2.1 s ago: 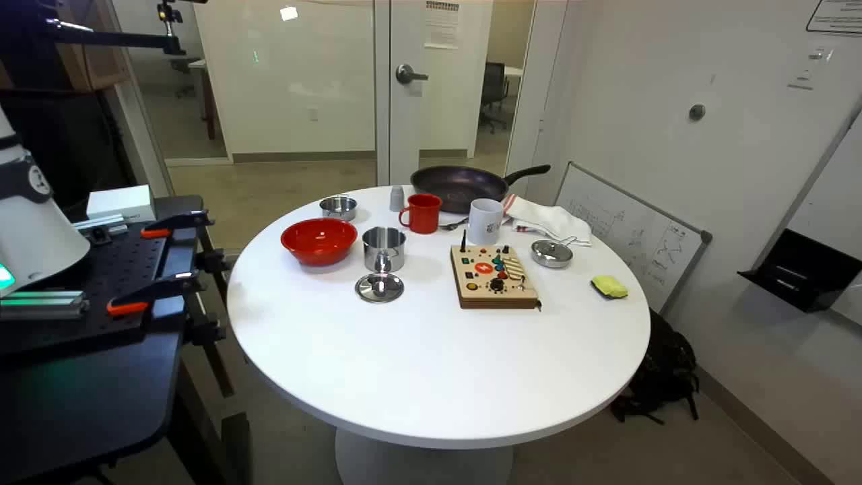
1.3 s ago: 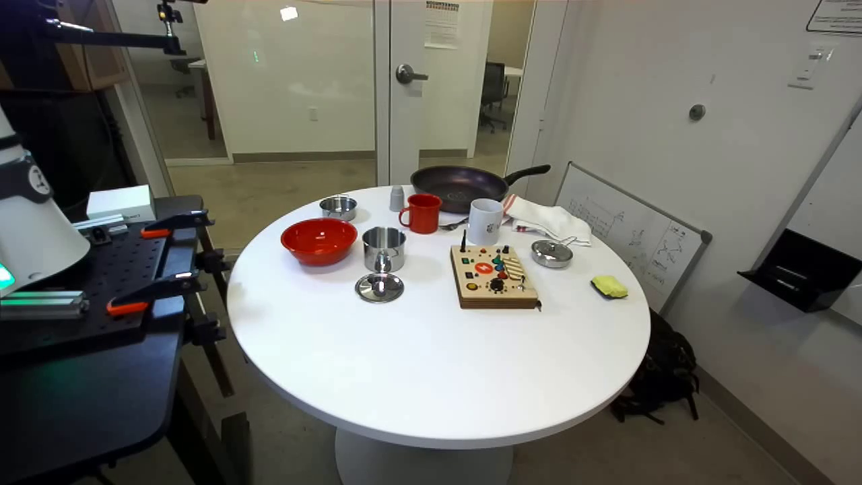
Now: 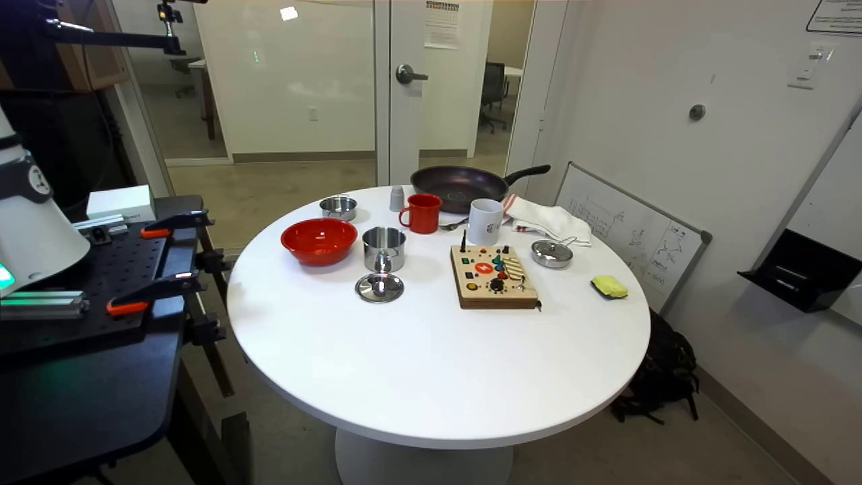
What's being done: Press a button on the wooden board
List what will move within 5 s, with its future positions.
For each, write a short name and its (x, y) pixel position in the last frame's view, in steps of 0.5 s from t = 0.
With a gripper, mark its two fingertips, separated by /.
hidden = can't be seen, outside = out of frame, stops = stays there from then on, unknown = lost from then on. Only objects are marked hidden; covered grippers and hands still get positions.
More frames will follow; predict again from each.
gripper: outside (323, 44)/(305, 45) (343, 92)/(326, 87) (354, 104)/(337, 98) (366, 113)/(347, 106) (410, 141)/(383, 131) (446, 179)/(417, 166) (473, 186)/(443, 173) (473, 186)/(443, 174) (475, 211)/(449, 195) (473, 221)/(449, 204)

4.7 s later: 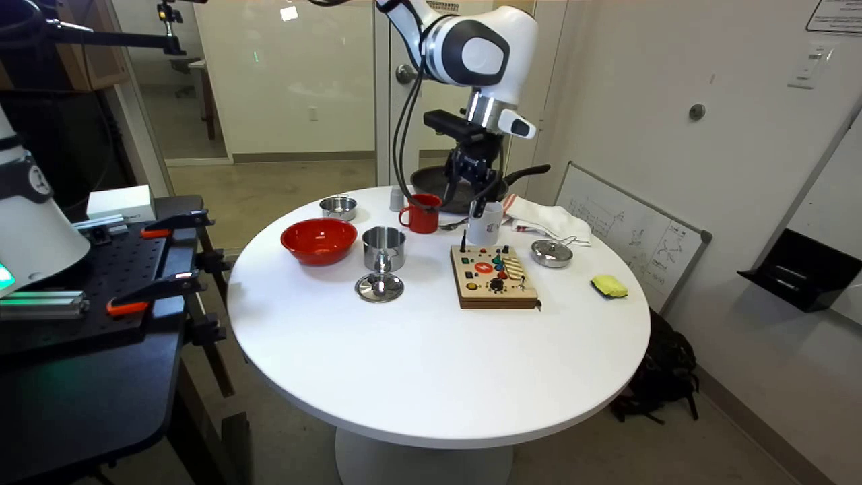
gripper: (475, 219)/(450, 203) (474, 222)/(450, 204) (477, 231)/(454, 213) (490, 231)/(466, 215) (491, 234)/(466, 217) (502, 230)/(477, 215) (486, 224)/(461, 209) (455, 238)/(441, 227) (452, 239)/(451, 238) (454, 244)/(453, 243) (459, 249)/(457, 248)

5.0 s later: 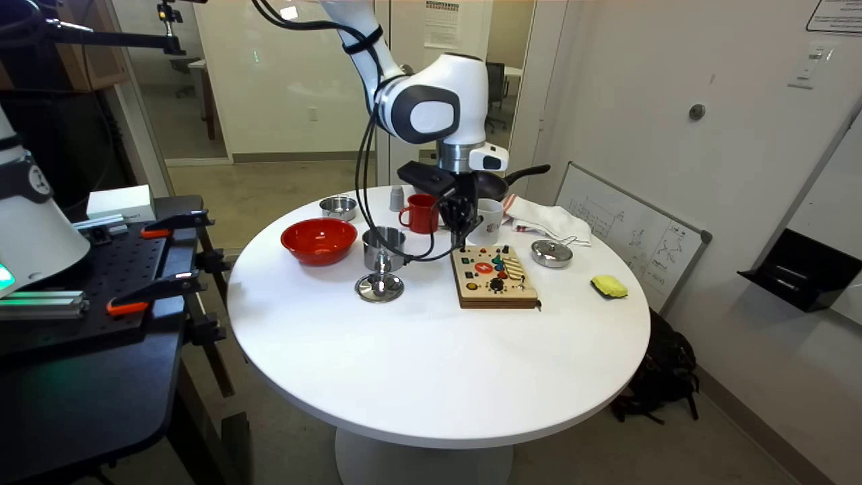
gripper: (459, 249)/(457, 248) (473, 253)/(472, 252) stops

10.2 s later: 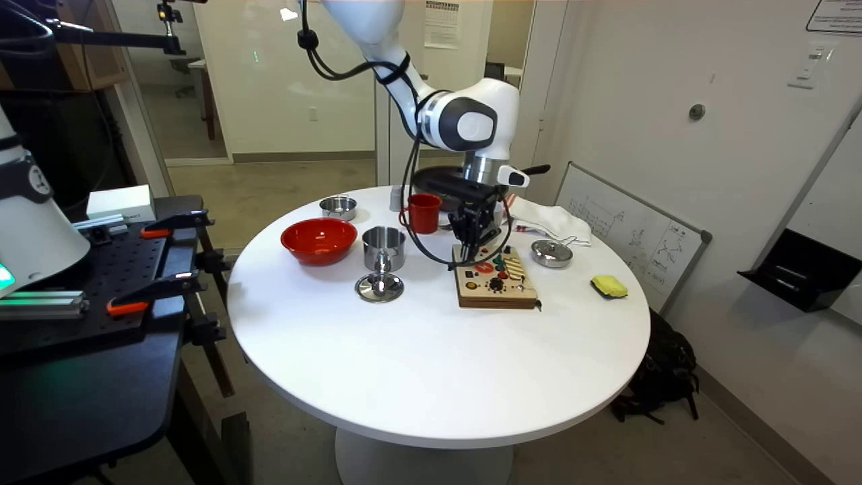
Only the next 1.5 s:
gripper: (468, 263)/(467, 262) (477, 226)/(476, 225) (472, 194)/(470, 194) (460, 191)/(458, 190)

